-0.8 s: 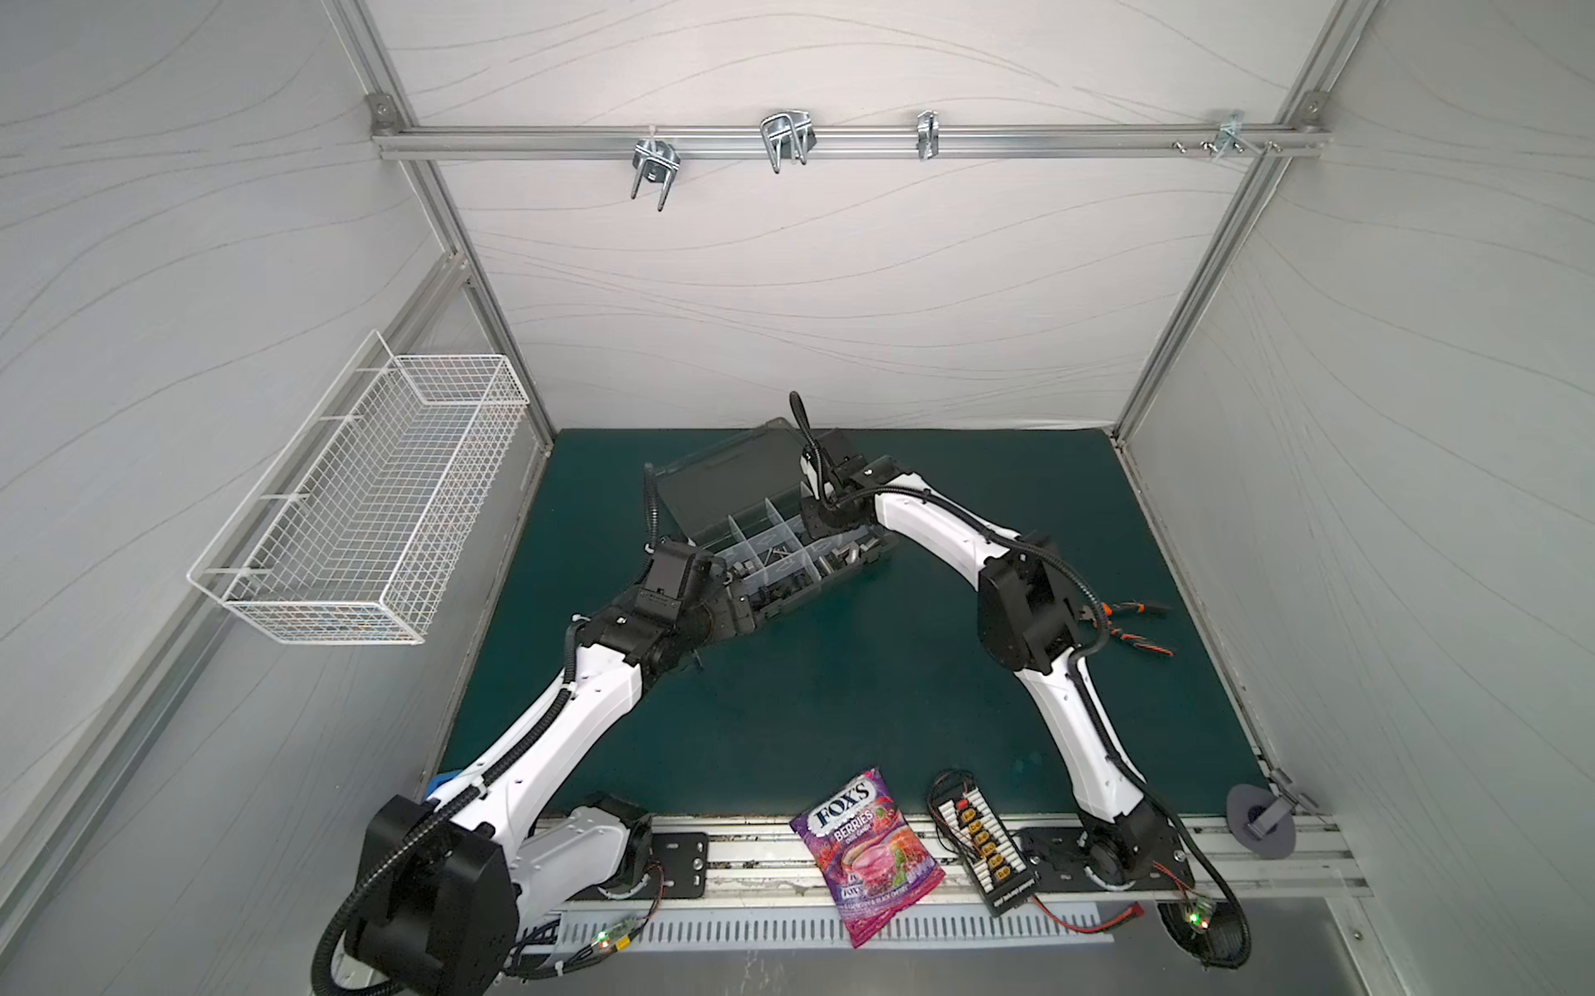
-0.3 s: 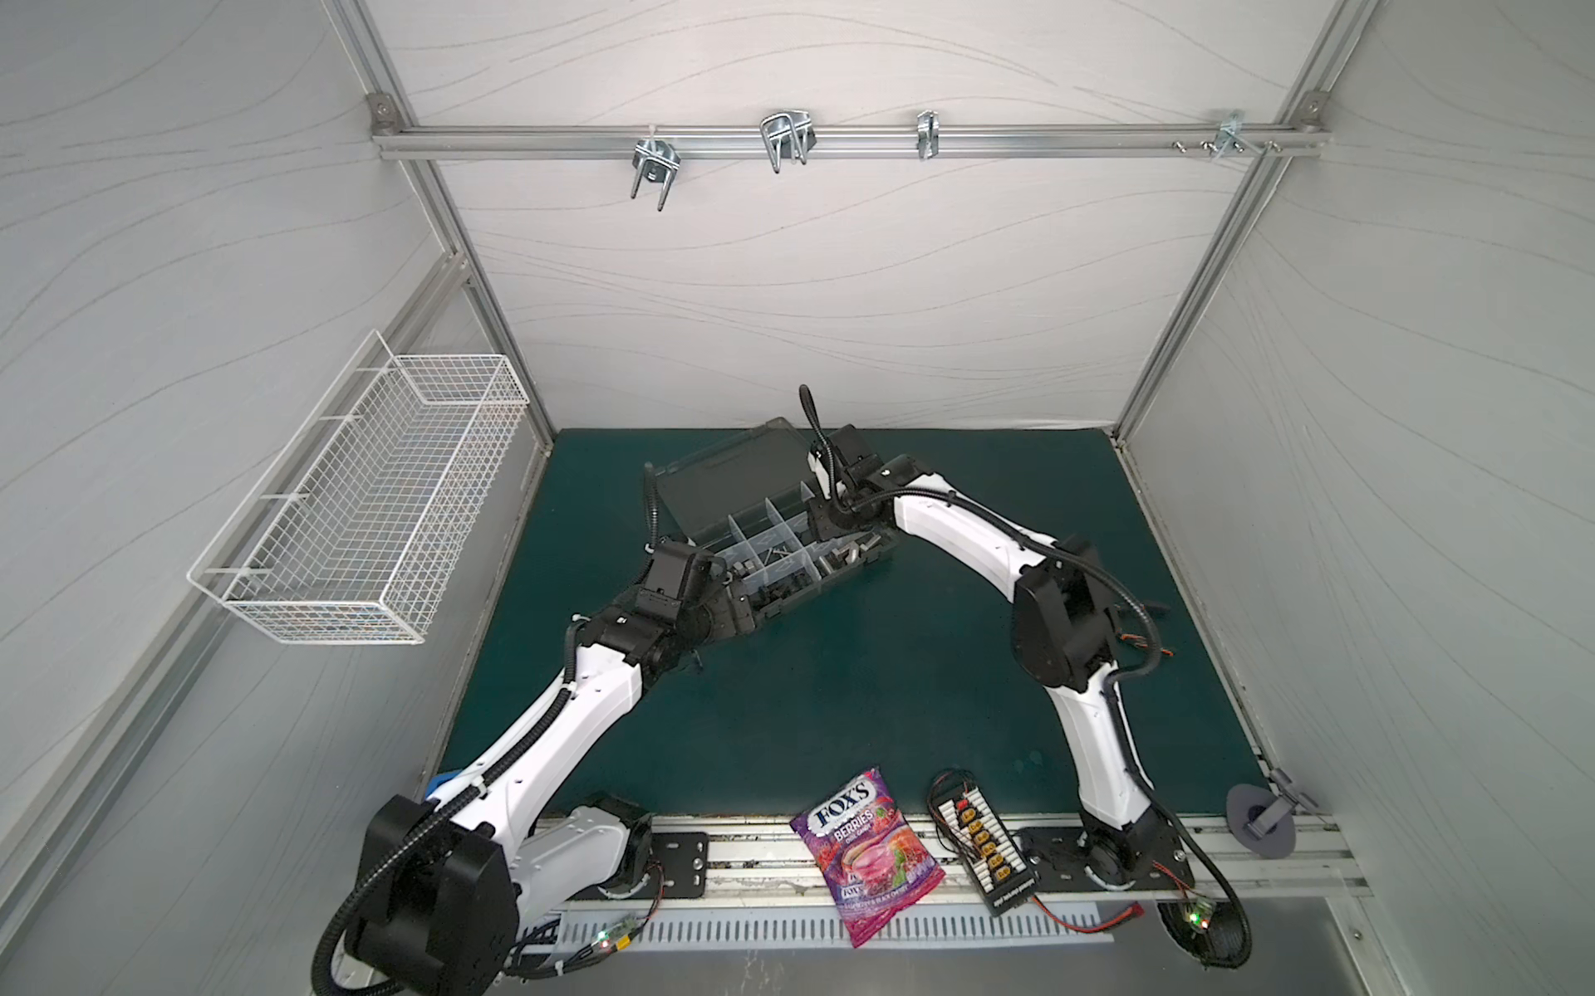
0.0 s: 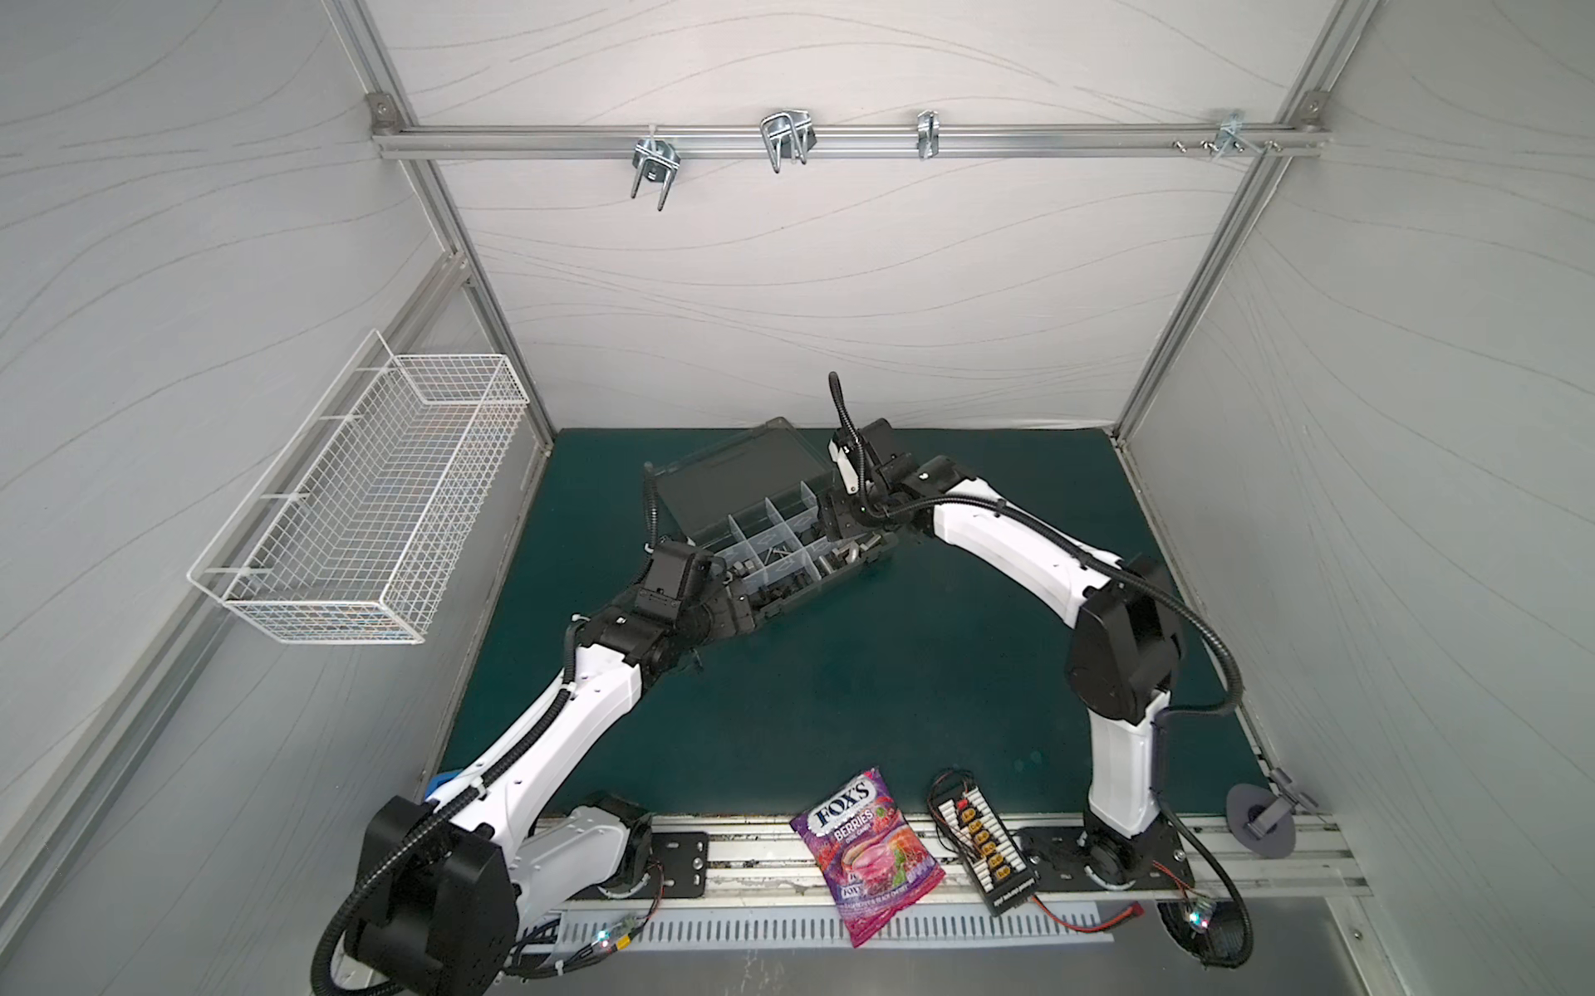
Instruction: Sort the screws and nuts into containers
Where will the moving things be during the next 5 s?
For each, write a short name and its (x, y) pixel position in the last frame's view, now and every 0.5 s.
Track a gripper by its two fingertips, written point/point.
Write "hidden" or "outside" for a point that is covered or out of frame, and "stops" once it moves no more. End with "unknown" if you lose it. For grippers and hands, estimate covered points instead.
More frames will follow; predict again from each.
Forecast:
left gripper: (655, 558)/(670, 555) (652, 555)/(667, 552) (645, 548)/(661, 544) (622, 537)/(641, 530) (590, 550)/(608, 543) (600, 554)/(619, 549) (611, 553)/(631, 551) (611, 538)/(631, 534) stops
right gripper: (832, 446)/(847, 438) (915, 474)/(930, 468) (1000, 507)/(1016, 503) (1067, 540)/(1086, 537) (1085, 548)/(1107, 547) (1101, 554)/(1123, 558) (1112, 560)/(1134, 567) (1097, 554)/(1119, 560) (1075, 548)/(1098, 553) (1057, 531)/(1080, 533) (1049, 518)/(1072, 518)

